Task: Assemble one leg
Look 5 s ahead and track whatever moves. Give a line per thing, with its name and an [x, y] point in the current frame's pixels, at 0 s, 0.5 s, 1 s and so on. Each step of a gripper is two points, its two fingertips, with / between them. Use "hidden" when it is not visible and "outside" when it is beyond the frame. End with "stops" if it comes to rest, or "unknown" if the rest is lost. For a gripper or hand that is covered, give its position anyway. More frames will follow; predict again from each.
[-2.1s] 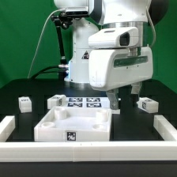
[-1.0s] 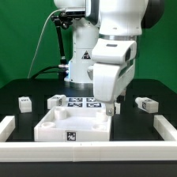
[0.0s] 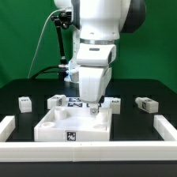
white square tabletop: [76, 124] [76, 124] [76, 124] [75, 126] [75, 128] [75, 129] [100, 129] [105, 129] [120, 131] [130, 133] [130, 133]
gripper: [94, 114]/[99, 104] [90, 115]/[96, 105] [84, 120]/[88, 109] [84, 122]/[85, 115] [84, 118]/[84, 117] [84, 119]/[85, 117] [98, 120]/[98, 119] [100, 120]/[100, 119] [117, 120]/[116, 119] [126, 122]/[125, 121] [127, 125]/[123, 119]

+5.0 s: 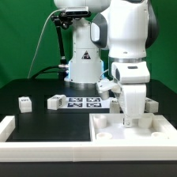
gripper: [127, 125]/[123, 119] [128, 127]/[122, 117] [131, 114]/[127, 106] [137, 103]/[136, 96] [130, 103]/[145, 97] [139, 101]/[156, 97] [134, 98]/[152, 94] [135, 98]/[152, 94] [138, 104]/[154, 100] [137, 107]/[154, 102] [142, 105]/[149, 104]

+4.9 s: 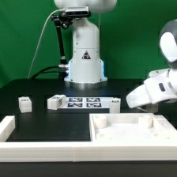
white table leg with tags: [147, 105] [147, 105] [145, 82] [145, 81] [146, 81] [148, 81] [153, 82] [157, 88] [161, 92] [164, 95] [160, 97]
gripper: [142, 105]/[149, 104] [142, 104]/[149, 103] [140, 80]/[148, 79] [142, 80]/[150, 80] [141, 81]/[150, 80] [142, 82]/[150, 81] [146, 82]/[155, 81] [151, 91]/[161, 90] [152, 96]/[162, 95] [157, 98]/[167, 97] [153, 100]/[163, 99]

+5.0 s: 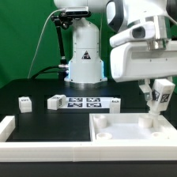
white square tabletop: [130, 133] [130, 133] [130, 133] [127, 131] stops
white table leg with tags: [160, 97] [165, 105] [164, 112] [162, 117] [161, 117] stops
gripper: [153, 100]/[163, 99] [157, 107]/[167, 106] [156, 115]/[166, 113] [155, 119]/[165, 118] [152, 120]/[164, 119] [146, 121]/[169, 118] [147, 119]/[170, 116] [152, 110]/[174, 108] [156, 113]/outside [151, 116]/[173, 109] [151, 116]/[171, 111]

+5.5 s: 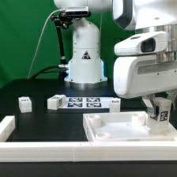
white square tabletop: [126, 131] [129, 130] [130, 131] stops
white table leg with tags: [160, 117] [160, 118] [157, 118] [160, 120] [161, 120] [161, 120] [161, 120] [161, 120] [160, 120] [159, 120] [161, 120]
gripper: [156, 115]/[166, 112] [153, 115]/[167, 113] [150, 115]/[164, 115] [156, 114]/[165, 116] [154, 113]/[173, 116] [152, 115]/outside [147, 118]/outside [155, 117]/[170, 115] [151, 117]/[167, 116] [151, 115]/[161, 117] [160, 114]/[160, 117]

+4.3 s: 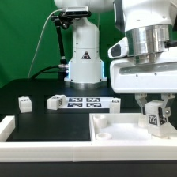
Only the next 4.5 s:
gripper: [149, 116]/[162, 116] [158, 114]/[160, 117] [161, 113]/[160, 118] [155, 113]/[175, 116] [150, 116]/outside [151, 117]/outside [153, 117]/[169, 116] [156, 116]/[166, 118] [166, 115]/[165, 119] [167, 115]/[163, 119]

